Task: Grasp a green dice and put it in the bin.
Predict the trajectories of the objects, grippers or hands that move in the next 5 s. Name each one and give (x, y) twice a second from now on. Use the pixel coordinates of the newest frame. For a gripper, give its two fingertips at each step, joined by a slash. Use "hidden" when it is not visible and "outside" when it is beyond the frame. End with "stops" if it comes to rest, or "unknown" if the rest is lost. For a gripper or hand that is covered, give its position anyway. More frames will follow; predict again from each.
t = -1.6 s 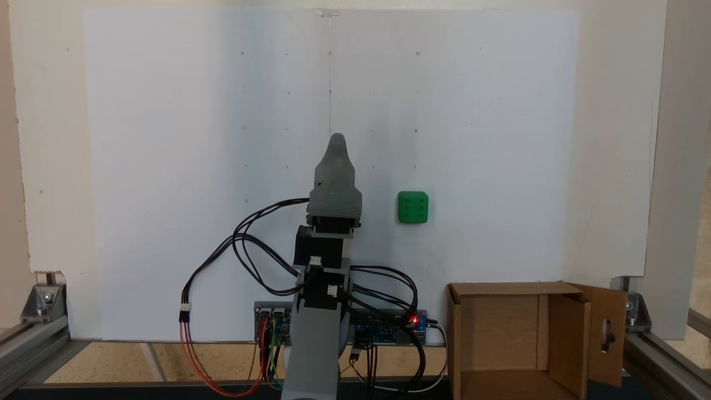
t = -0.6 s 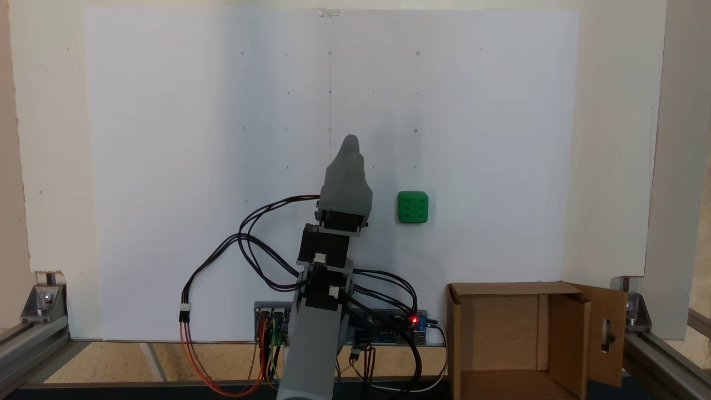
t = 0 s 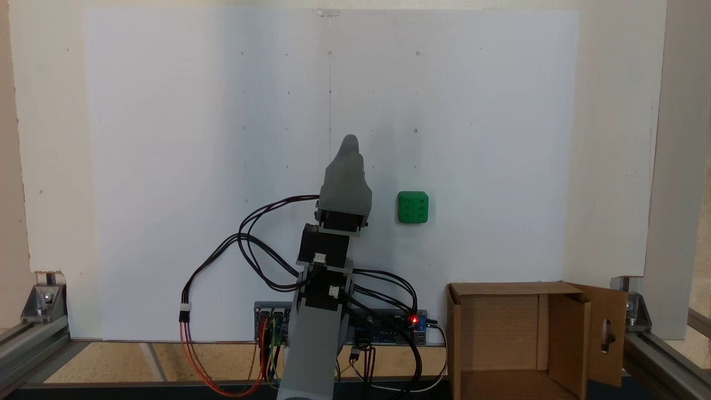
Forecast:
grey robot gripper: (352, 136)/(348, 140) (353, 136)/(348, 140) (353, 136)/(349, 140) (360, 130)/(354, 135) (395, 114)/(384, 122) (417, 153)/(410, 162) (404, 206)/(400, 218) (405, 205)/(404, 226) (409, 198)/(409, 234) (414, 189)/(412, 232) (415, 181)/(412, 230)

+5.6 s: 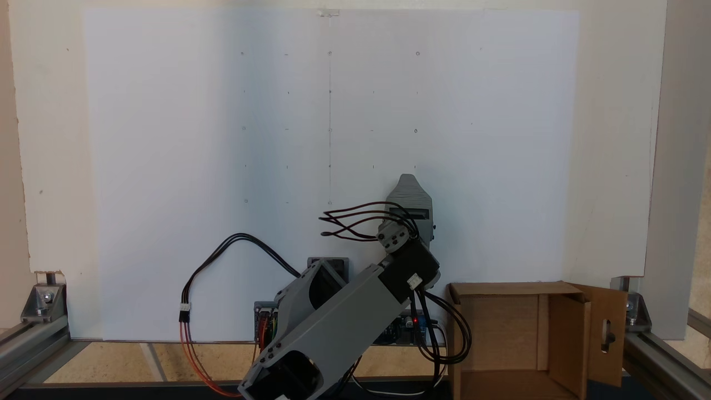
green dice: hidden hidden hidden hidden hidden hidden hidden hidden (511, 296) (513, 331) hidden
grey robot gripper: (407, 174)/(405, 227) (409, 174)/(407, 227) (409, 173)/(408, 226) (410, 170)/(410, 224) (411, 173)/(411, 223) (413, 184)/(412, 223) (422, 189)/(419, 222) (445, 193)/(432, 224) (509, 271)/(474, 280) (532, 331)/(492, 328) (553, 343)/(508, 337)

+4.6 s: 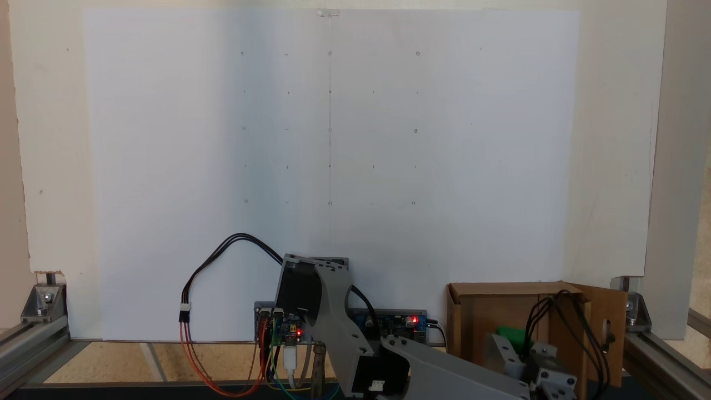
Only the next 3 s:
green dice: (513, 343) hidden (527, 360) stops
grey robot gripper: (532, 343)/(493, 339) (560, 343)/(514, 336) (572, 225)/(547, 226) (452, 124)/(447, 130) (356, 106)/(354, 112) (345, 117)/(341, 117) (339, 131)/(336, 132)

